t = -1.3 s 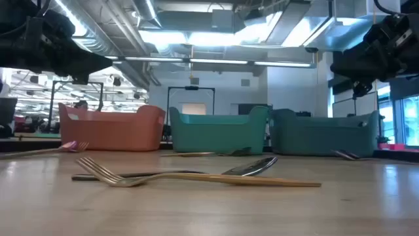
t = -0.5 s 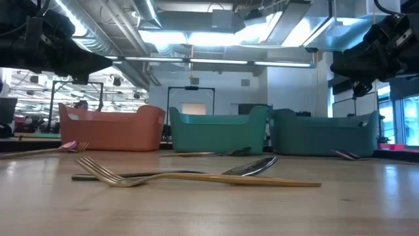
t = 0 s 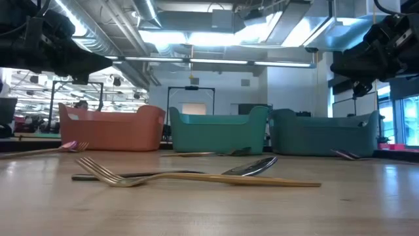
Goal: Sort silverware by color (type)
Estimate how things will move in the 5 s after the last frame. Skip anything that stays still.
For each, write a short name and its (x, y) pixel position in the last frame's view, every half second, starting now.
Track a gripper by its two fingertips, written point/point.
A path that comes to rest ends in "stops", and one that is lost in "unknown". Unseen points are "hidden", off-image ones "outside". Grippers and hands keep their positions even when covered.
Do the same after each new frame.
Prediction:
iridescent purple spoon: (376, 159) (376, 159) (376, 159) (376, 159) (376, 159) (376, 159) (376, 159) (375, 158) (369, 156) (347, 133) (310, 90)
robot's left gripper: (111, 64)/(111, 64) (111, 64)/(111, 64) (111, 64)/(111, 64) (111, 62)/(111, 62) (114, 45)/(114, 45) (112, 42)/(112, 42) stops
robot's right gripper: (333, 70)/(332, 70) (333, 70)/(332, 70) (332, 70)/(332, 70) (331, 70)/(331, 70) (320, 70)/(320, 70) (336, 110)/(336, 111) (368, 151)/(372, 150) (374, 163)/(377, 161) (373, 163)/(373, 163) (339, 134)/(340, 134) (306, 87)/(306, 87)

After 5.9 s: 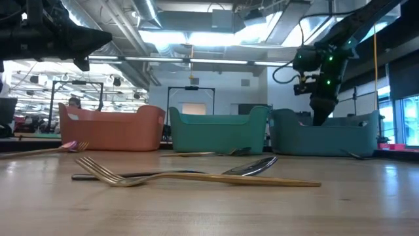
iridescent utensil: hidden hidden hidden hidden hidden hidden hidden hidden (412, 108) (364, 94) (317, 94)
robot's right gripper: (315, 129)/(315, 129) (316, 144)/(316, 144) (314, 123)/(315, 121) (324, 93)/(323, 96) (384, 84)/(374, 90) outside outside outside outside (344, 90)/(344, 90) (307, 88)/(307, 88)

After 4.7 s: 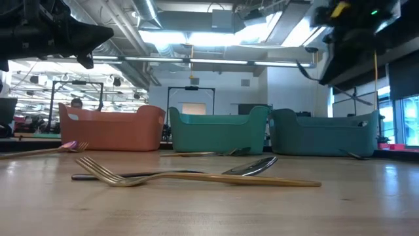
iridescent utensil: (331, 85) (308, 100) hidden hidden hidden hidden hidden hidden hidden hidden hidden
iridescent purple spoon: (41, 151) (41, 151) (41, 151) (41, 151) (41, 151) (41, 151) (40, 151) (39, 151) (41, 150) (102, 108) (189, 82)
robot's left gripper: (113, 33)/(113, 33) (113, 34)/(113, 34) (113, 34)/(113, 34) (116, 38)/(115, 37) (112, 73)/(114, 67) (68, 119)/(76, 120) (40, 140)/(50, 143) (29, 151)/(38, 154) (35, 149)/(36, 149) (115, 106)/(115, 106) (198, 75)/(198, 75)
robot's right gripper: (321, 83)/(321, 83) (302, 99)/(302, 99) (304, 130)/(304, 130) (302, 133)/(303, 132) (275, 74)/(278, 76) (281, 78)/(276, 81) (292, 91)/(283, 93) (292, 93)/(282, 93) (294, 99)/(285, 99) (279, 87)/(275, 88) (243, 56)/(243, 65)

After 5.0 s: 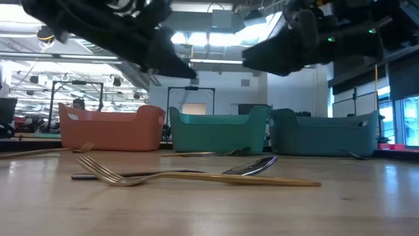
iridescent purple spoon: (189, 82) (204, 84) (224, 83) (264, 71) (305, 84) (319, 106) (324, 122) (321, 127) hidden hidden hidden
robot's left gripper: (198, 75)/(198, 75) (214, 81)/(214, 81) (214, 81)/(216, 81) (213, 82)/(218, 83) (213, 82)/(218, 83) (213, 81)/(218, 82) (214, 81)/(219, 82) (214, 81)/(219, 82) (215, 83)/(219, 84) (216, 82)/(220, 82) (216, 80)/(221, 80)
robot's right gripper: (243, 56)/(243, 65) (210, 51)/(214, 56) (217, 61)/(217, 61) (259, 46)/(259, 46) (300, 64)/(300, 64) (310, 92)/(310, 92) (315, 112)/(315, 112) (307, 109)/(312, 105) (308, 91)/(313, 89) (355, 124)/(360, 124) (378, 154)/(383, 150)

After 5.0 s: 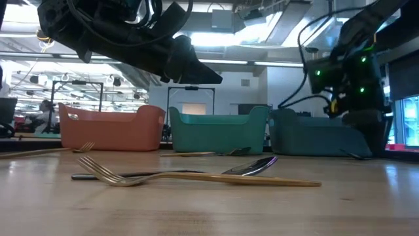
robot's left gripper: (216, 80)/(221, 80) (216, 79)/(221, 79) (216, 79)/(221, 79) (216, 79)/(221, 79) (217, 79)/(221, 79) (217, 78)/(221, 78) (217, 76)/(221, 75) stops
robot's right gripper: (378, 154)/(383, 150) (382, 162)/(386, 158) (380, 162)/(380, 162) (370, 152)/(373, 150) (343, 107)/(348, 106) (322, 106)/(329, 105) (322, 109)/(328, 109) (322, 109)/(327, 109) (348, 112)/(352, 112) (377, 145)/(382, 143) (382, 164)/(385, 161)

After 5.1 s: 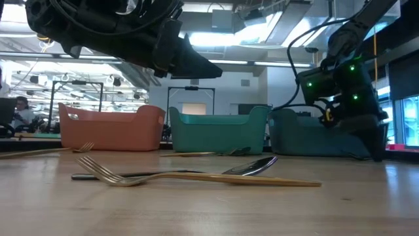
black spoon: (376, 158) (364, 152) (287, 117) (247, 96) (236, 89) (232, 85) (228, 80) (220, 74) (219, 87) (221, 111) (219, 121)
robot's left gripper: (217, 74)/(221, 73) (216, 77)/(220, 76) (214, 79)/(221, 73) (215, 72)/(224, 63) (224, 60)/(233, 50) (223, 62)/(233, 54) (228, 56)/(229, 56) (218, 50)/(218, 50) (213, 73)/(213, 73) (222, 108)/(222, 108) (218, 115)/(222, 114)
robot's right gripper: (383, 164)/(384, 162) (363, 152)/(363, 151) (283, 115)/(283, 115) (240, 85)/(240, 85) (232, 87)/(232, 87) (227, 78)/(227, 78) (226, 73)/(226, 74) (264, 80)/(265, 81) (266, 86)/(267, 87) (260, 110)/(261, 109) (259, 110)/(260, 110)

